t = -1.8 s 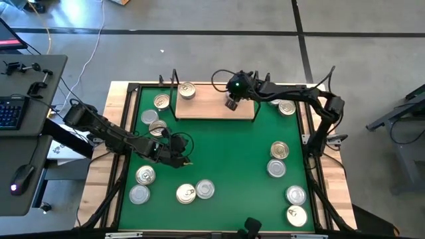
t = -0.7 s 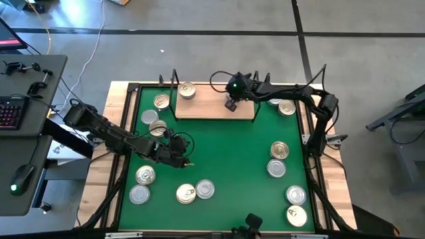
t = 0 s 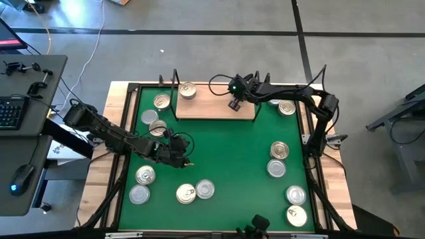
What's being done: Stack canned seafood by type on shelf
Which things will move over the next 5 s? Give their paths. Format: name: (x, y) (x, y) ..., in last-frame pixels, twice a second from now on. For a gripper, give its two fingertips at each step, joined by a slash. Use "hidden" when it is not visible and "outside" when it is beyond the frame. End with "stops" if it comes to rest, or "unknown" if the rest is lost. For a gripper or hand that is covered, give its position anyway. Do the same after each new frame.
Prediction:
gold pull-tab can: (186, 194) (186, 194) (186, 194) (186, 194) (186, 194) (186, 194) (186, 194) (186, 194) (187, 193) (195, 158) (196, 155)
robot's left gripper: (190, 143)/(190, 143) (190, 143)/(190, 143) (190, 143)/(190, 143) (191, 142)/(191, 142) (191, 142)/(191, 142) (191, 144)/(191, 144) (193, 171)/(193, 171) (175, 205)/(175, 205) (192, 190)/(192, 190) (201, 155)/(201, 155) (193, 151)/(193, 151)
robot's right gripper: (238, 92)/(238, 92) (238, 90)/(238, 90) (224, 89)/(224, 89) (230, 91)/(230, 91) (230, 94)/(230, 94) (224, 135)/(224, 135) (220, 167)/(220, 167) (206, 193)/(203, 184) (204, 189)/(201, 179) (215, 174)/(214, 163) (212, 166)/(213, 156)

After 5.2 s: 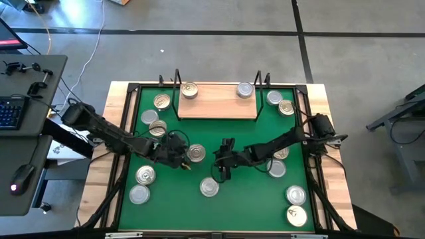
gold pull-tab can: (196, 153) (194, 152) (192, 152) (189, 151) (187, 151) (188, 151) (189, 152) (189, 152) (190, 153) (197, 137) (205, 114)
robot's left gripper: (189, 148)/(189, 148) (189, 151)/(189, 151) (186, 155)/(186, 155) (185, 156)/(185, 156) (181, 154)/(181, 154) (188, 147)/(188, 147) (188, 147)/(188, 147) (189, 146)/(189, 146) (191, 146)/(191, 146) (186, 148)/(186, 148) (185, 148)/(185, 148)
robot's right gripper: (212, 164)/(212, 154) (212, 164)/(212, 155) (210, 168)/(211, 159) (206, 165)/(204, 155) (199, 155)/(198, 146) (199, 169)/(195, 159) (197, 153)/(194, 142) (194, 158)/(188, 144) (194, 158)/(189, 148) (204, 149)/(201, 142) (203, 110)/(202, 103)

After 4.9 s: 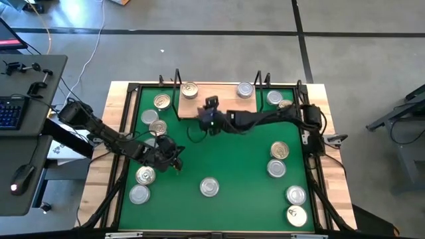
gold pull-tab can: (205, 115) (205, 108) (205, 107) (205, 100) (205, 94) (206, 92) stops
robot's left gripper: (185, 148)/(185, 148) (185, 148)/(185, 148) (185, 148)/(185, 148) (185, 148)/(185, 148) (185, 148)/(185, 148) (185, 148)/(185, 148) (185, 148)/(185, 148) (186, 148)/(186, 148) (186, 149)/(186, 149) (183, 160)/(183, 160) (188, 167)/(188, 167)
robot's right gripper: (204, 113)/(203, 106) (203, 111)/(202, 104) (206, 117)/(204, 107) (206, 108)/(206, 100) (213, 98)/(214, 92) (202, 107)/(203, 102) (207, 104)/(207, 102) (207, 100)/(208, 98) (203, 106)/(204, 105) (202, 146)/(202, 146) (224, 176)/(224, 176)

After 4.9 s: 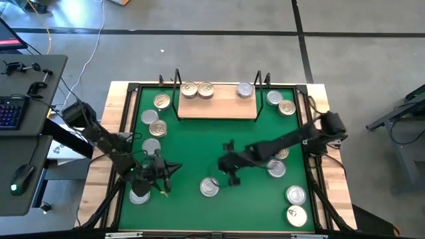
silver can: (209, 187) (209, 187) (208, 179) (206, 172) (205, 170) (204, 172) (203, 174) stops
robot's left gripper: (183, 165)/(183, 165) (211, 186)/(211, 186) (211, 179)/(211, 179) (205, 165)/(205, 165) (201, 166)/(201, 166) (198, 169)/(198, 169) (196, 171)/(196, 171) (194, 170)/(194, 170) (194, 173)/(194, 173) (195, 175)/(195, 175) (194, 176)/(194, 176)
robot's right gripper: (219, 169)/(219, 169) (240, 183)/(240, 183) (237, 184)/(237, 183) (229, 188)/(230, 179) (228, 187)/(229, 178) (228, 187)/(228, 178) (227, 187)/(227, 178) (226, 185)/(226, 177) (225, 186)/(226, 177) stops

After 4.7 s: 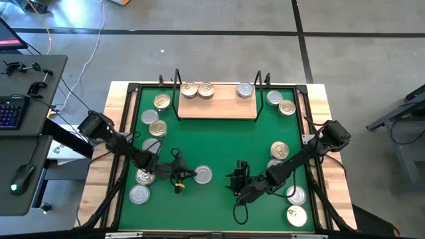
silver can: (203, 175) (203, 175) (203, 176) (203, 176) (202, 177) (202, 176) (202, 176) (204, 175) (205, 173) (209, 162) (222, 113)
robot's left gripper: (194, 175)/(194, 175) (194, 176)/(194, 176) (194, 177)/(194, 177) (194, 178)/(194, 178) (194, 177)/(194, 177) (194, 178)/(194, 178) (194, 177)/(194, 177) (193, 177)/(193, 177) (193, 177)/(193, 177) (192, 174)/(192, 174) (192, 166)/(192, 166)
robot's right gripper: (225, 186)/(226, 177) (221, 186)/(220, 177) (218, 183)/(215, 172) (216, 181)/(211, 174) (211, 179)/(206, 174) (214, 177)/(207, 173) (214, 173)/(207, 169) (210, 181)/(203, 175) (204, 178)/(200, 173) (211, 166)/(210, 162) (223, 113)/(224, 109)

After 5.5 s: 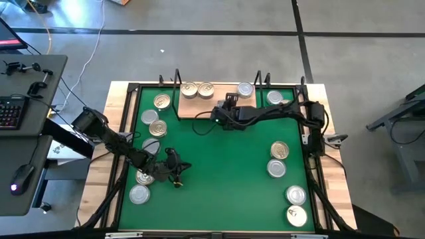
silver can: (225, 108) (226, 109) (228, 103) (230, 93) (231, 92) stops
robot's left gripper: (192, 166)/(192, 166) (192, 166)/(192, 166) (192, 166)/(192, 166) (192, 166)/(192, 166) (192, 166)/(192, 166) (192, 166)/(192, 166) (192, 166)/(192, 166) (192, 166)/(192, 166) (193, 170)/(193, 171) (182, 161)/(182, 161) (154, 141)/(154, 141)
robot's right gripper: (225, 109)/(226, 104) (227, 113)/(227, 106) (228, 111)/(230, 101) (231, 102)/(236, 94) (228, 103)/(232, 95) (227, 99)/(228, 97) (228, 95)/(228, 95) (223, 91)/(223, 91) (207, 130)/(207, 130) (214, 165)/(214, 165) (212, 166)/(212, 166)

